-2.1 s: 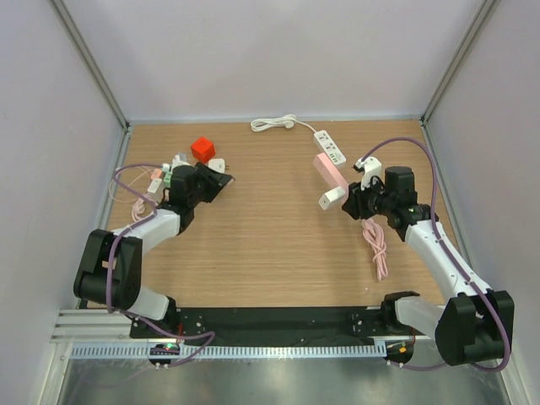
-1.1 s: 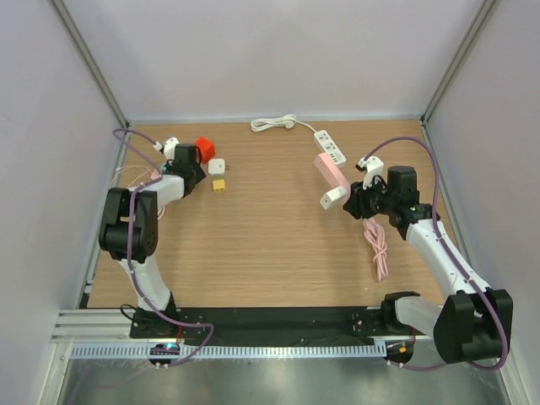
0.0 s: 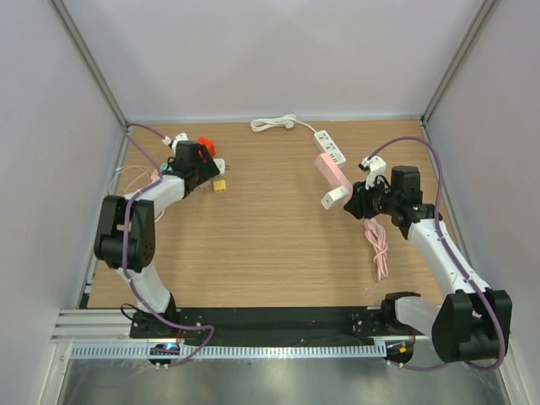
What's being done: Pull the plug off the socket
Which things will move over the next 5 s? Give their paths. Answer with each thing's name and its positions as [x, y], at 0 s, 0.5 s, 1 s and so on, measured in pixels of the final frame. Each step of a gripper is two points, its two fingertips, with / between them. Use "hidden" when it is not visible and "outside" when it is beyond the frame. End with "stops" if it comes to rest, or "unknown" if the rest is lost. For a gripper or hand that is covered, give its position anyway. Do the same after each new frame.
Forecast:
long pink power strip: [336, 177] [329, 181] [321, 188] [320, 193] [320, 193] [321, 193] [323, 191] [329, 183] [334, 178] stops
white charger block: [335, 197] [329, 200] [322, 202] [319, 205] [318, 204] hidden hidden hidden [262, 204] [242, 195] [223, 190]
robot's left gripper: [197, 179]/[216, 169] [231, 177]/[251, 171] [279, 191]/[296, 204] [311, 191]/[328, 213] [314, 195]/[326, 209] [324, 197]/[331, 205] [319, 195]/[326, 203] [316, 191]/[324, 199] [289, 195]/[297, 202] [229, 189]/[237, 189] [223, 191]/[230, 187]
robot's right gripper: [345, 207]/[353, 203] [339, 210]/[346, 206] [331, 213]/[337, 210] [330, 216]/[336, 214] [330, 215]/[336, 214] [332, 215]/[338, 213] [333, 212]/[339, 210] [330, 208]/[336, 206] [345, 203]/[353, 202] stops

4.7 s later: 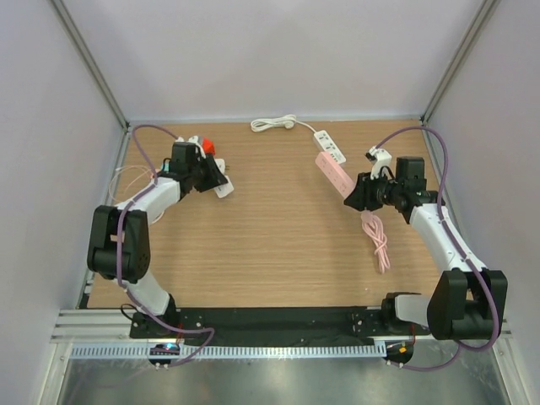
long pink power strip: [337, 176] [337, 176] [337, 175] [339, 175] [353, 154] [359, 142] [355, 143] [360, 141] [352, 144] stops
white charger block: [223, 187] [224, 193] [220, 199] stops
robot's left gripper: [220, 184]/[227, 181] [224, 193]/[231, 189] [209, 198]/[222, 191] [196, 184]/[215, 177] [182, 188]/[207, 183] [176, 194]/[203, 190] [174, 195]/[202, 190] [170, 195]/[198, 190] [166, 196]/[195, 191] [156, 200]/[184, 189] [146, 195]/[170, 184]
robot's right gripper: [346, 201]/[353, 199] [346, 201]/[354, 199] [346, 201]/[353, 199] [347, 201]/[355, 199] [358, 183]/[366, 180] [363, 159]/[371, 158] [357, 161]/[368, 161] [361, 158]/[384, 155] [363, 142]/[386, 137] [338, 180]/[357, 171] [336, 197]/[353, 188]

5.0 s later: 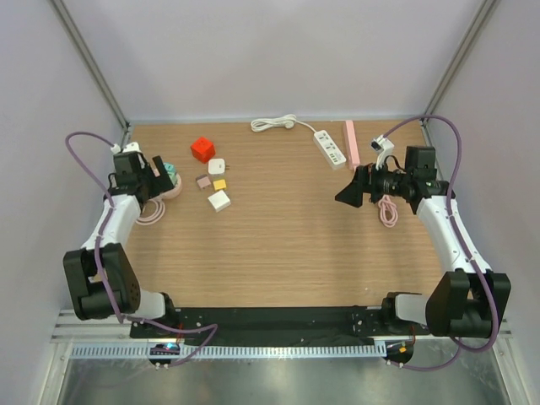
round pink socket: [167, 185] [167, 185] [165, 183] [164, 171] [194, 172] [243, 188] [284, 207] [296, 198] [299, 198] [303, 197] [306, 197]
grey-white charger block: hidden hidden hidden hidden [191, 181] [231, 200] [276, 213] [289, 207] [292, 208] [296, 208] [300, 209]
salmon plug with thin cable: [157, 175] hidden hidden hidden [183, 166] [225, 181] [271, 197] [281, 192] [283, 194] [287, 194] [290, 194]
teal plug: [168, 170] [168, 170] [166, 167] [157, 154] [184, 156] [235, 171] [280, 189] [290, 181] [290, 183] [294, 183] [297, 182]
green plug: [170, 180] [170, 180] [170, 177] [164, 162] [190, 165] [239, 182] [284, 200] [296, 192] [298, 193] [302, 193] [305, 193]
robot's left gripper: [145, 193]/[170, 183] [147, 195]/[168, 194] [157, 190]/[165, 191] [156, 179]/[164, 177] [185, 184]/[191, 181] [233, 202]/[239, 200] [276, 217]/[284, 216] [289, 210]/[297, 208] [293, 211]/[300, 209] [299, 212]/[306, 210] [298, 213]/[306, 212]
robot's right gripper: [336, 197]/[353, 188] [337, 196]/[352, 187] [339, 195]/[355, 186] [337, 196]/[353, 188] [329, 195]/[340, 190] [310, 204]/[322, 198] [297, 209]/[312, 207] [299, 208]/[315, 208] [304, 205]/[310, 205] [312, 204]/[320, 204] [313, 205]/[320, 205]

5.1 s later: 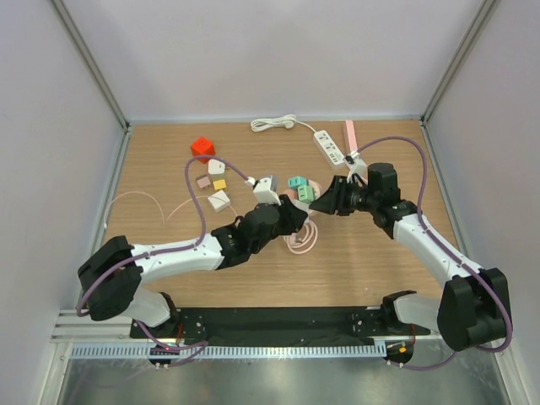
round pink socket: [306, 197] [310, 193] [340, 189] [333, 192] [327, 195] [326, 195] [326, 196] [326, 197] stops
grey-white charger block: [300, 209] [303, 206] [312, 214] [255, 192] [201, 171] [187, 170] [190, 169] [191, 170] [189, 170] hidden [189, 170]
salmon plug with thin cable: [290, 194] [294, 191] [324, 192] [317, 197] [310, 201] [309, 201] [309, 201] [309, 202] [308, 203] stops
teal plug: [297, 182] [300, 179] [329, 176] [320, 181] [312, 185] [312, 185] [312, 185] [311, 187] [311, 188] stops
green plug: [305, 193] [309, 190] [334, 184] [329, 189] [323, 192] [323, 193] [323, 193] [322, 194] stops
robot's left gripper: [298, 213]/[306, 213] [301, 211]/[309, 210] [309, 218]/[318, 219] [266, 204]/[274, 205] [198, 179]/[205, 175] [183, 171]/[187, 165] [192, 170]/[196, 164] [185, 175]/[197, 160] [173, 171]/[189, 156] [236, 191]/[251, 181] [278, 207]/[292, 196]
robot's right gripper: [313, 205]/[320, 205] [316, 201]/[323, 201] [342, 194]/[351, 195] [337, 196]/[344, 196] [332, 200]/[339, 199] [332, 200]/[338, 199] [332, 201]/[338, 199] stops

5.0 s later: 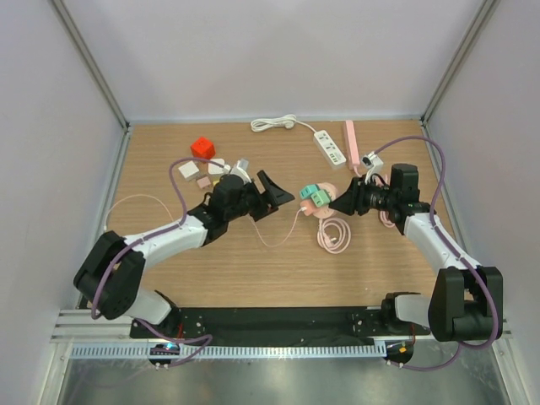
round pink socket: [323, 200] [323, 200] [324, 200] [326, 199] [325, 198] [320, 198] [320, 197] [337, 194] [333, 196] [328, 199] [327, 200]
salmon plug with thin cable: [307, 207] [307, 207] [308, 207] [310, 205] [308, 205] [304, 206] [299, 206] [288, 204] [242, 189] [182, 178] [186, 182]
teal plug: [309, 191] [309, 191] [310, 190] [313, 189] [311, 188] [306, 188] [306, 188] [320, 186] [316, 190] [310, 194] [310, 195]
green plug: [321, 197] [321, 197] [321, 197] [324, 196] [322, 195] [318, 195] [317, 194] [330, 189] [327, 193] [323, 196] [322, 197]
robot's left gripper: [278, 207]/[293, 196] [299, 211]/[314, 202] [307, 208]/[317, 202] [311, 203]/[316, 200] [307, 204]/[313, 200] [303, 206]/[308, 201] [297, 205]/[304, 202] [290, 208]/[296, 204] [233, 190]/[238, 185] [179, 180]/[181, 174] [185, 185]/[187, 179]
robot's right gripper: [330, 204]/[336, 202] [330, 205]/[336, 202] [332, 204]/[337, 202] [333, 203]/[339, 201] [333, 203]/[339, 201] [330, 201]/[336, 200] [326, 202]/[333, 200] [343, 194]/[352, 193] [340, 197]/[347, 195] [336, 199]/[343, 197] [336, 200]/[343, 198]

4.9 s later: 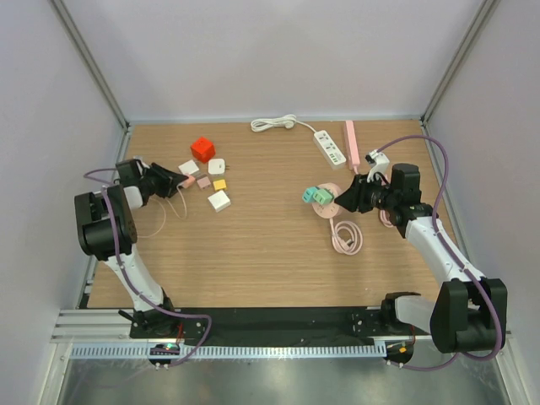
round pink socket: [327, 200] [327, 200] [327, 201] [324, 203] [320, 206] [318, 207] [319, 204] [319, 203] [319, 203] [317, 204] [314, 205]
teal plug: [310, 195] [310, 195] [309, 196] [306, 198] [304, 200] [302, 201] [304, 198] hidden hidden [301, 197] [298, 197]
green plug: [322, 197] [322, 197] [322, 197] [320, 199] [317, 202] [316, 202] [317, 200] [317, 198] [316, 197] [313, 198] [310, 198]
robot's left gripper: [185, 183]/[187, 177] [182, 192]/[189, 178] [160, 186]/[176, 170] [167, 165]/[187, 152] [259, 182]/[280, 194] [286, 197]/[306, 216] [302, 199]/[307, 204] [301, 201]/[308, 206] [304, 197]/[310, 201] [298, 203]/[305, 206] [296, 202]/[303, 204]
robot's right gripper: [336, 200]/[343, 198] [336, 200]/[343, 198] [336, 200]/[342, 198] [334, 201]/[340, 199] [330, 204]/[335, 202] [328, 204]/[333, 202] [329, 203]/[334, 201] [328, 203]/[333, 201] [328, 200]/[333, 199] [325, 201]/[334, 199] [315, 213]/[325, 209]

